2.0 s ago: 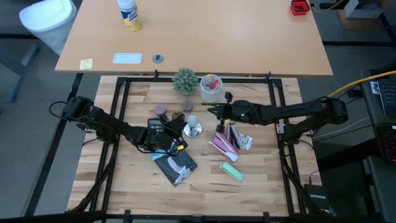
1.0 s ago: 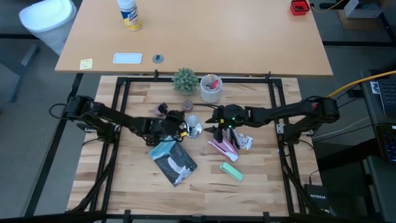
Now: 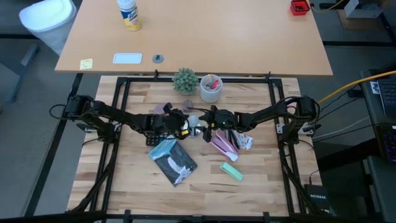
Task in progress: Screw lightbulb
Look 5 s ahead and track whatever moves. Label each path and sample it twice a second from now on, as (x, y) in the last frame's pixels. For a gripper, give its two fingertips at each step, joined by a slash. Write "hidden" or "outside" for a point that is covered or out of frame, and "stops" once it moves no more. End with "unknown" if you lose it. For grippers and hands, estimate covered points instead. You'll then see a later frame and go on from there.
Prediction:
robot's left gripper: (189, 116)/(189, 116) (187, 121)/(187, 121) (186, 125)/(186, 125) (184, 116)/(184, 116) (186, 116)/(186, 116) (187, 124)/(187, 124) (184, 115)/(184, 115) (187, 116)/(187, 116) (188, 122)/(188, 122) (187, 127)/(187, 127) (189, 134)/(189, 134)

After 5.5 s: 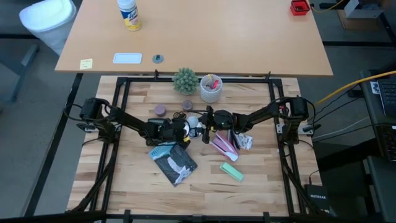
coiled black cable: (178, 120) (184, 114) (186, 114) (186, 114) (186, 114) (186, 114) (187, 115) (187, 116) (187, 116) (196, 119) (199, 119)
robot's left gripper: (186, 131)/(186, 131) (183, 121)/(183, 121) (185, 118)/(185, 118) (189, 136)/(189, 136) (189, 139)/(189, 139) (186, 131)/(186, 131) (185, 124)/(185, 124) (188, 130)/(188, 130) (188, 142)/(188, 142) (184, 132)/(184, 132) (183, 124)/(183, 124)

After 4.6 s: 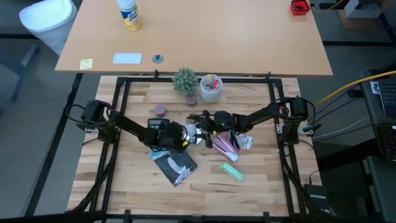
white light bulb: (191, 130) (191, 129) (191, 125) (191, 121) (193, 115) (204, 103) (227, 101) hidden hidden hidden hidden
robot's left gripper: (184, 129)/(184, 129) (184, 124)/(184, 124) (190, 137)/(190, 137) (193, 142)/(193, 142) (193, 141)/(193, 141) (191, 137)/(191, 137) stops
robot's right gripper: (192, 135)/(192, 128) (192, 133)/(192, 127) (191, 128)/(191, 122) (190, 128)/(190, 122) (190, 120)/(192, 113) (204, 107)/(206, 101) (230, 103)/(233, 97) (237, 114)/(240, 109) (237, 119)/(241, 114) (234, 118)/(239, 112) (236, 119)/(241, 111)

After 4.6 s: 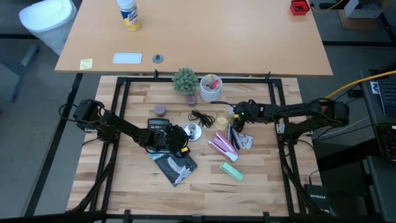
robot's left gripper: (191, 137)/(191, 137) (191, 135)/(191, 135) (166, 103)/(166, 103) (128, 81)/(128, 81) (150, 110)/(150, 110) (154, 118)/(154, 118) (154, 119)/(154, 119) (154, 119)/(154, 119) (151, 115)/(151, 115) stops
robot's right gripper: (234, 119)/(239, 111) (236, 118)/(241, 109) (245, 97)/(250, 86) (271, 77)/(280, 65) (261, 109)/(263, 97) (243, 125)/(244, 115) (242, 127)/(243, 118) (242, 128)/(243, 118) (245, 133)/(244, 122) stops

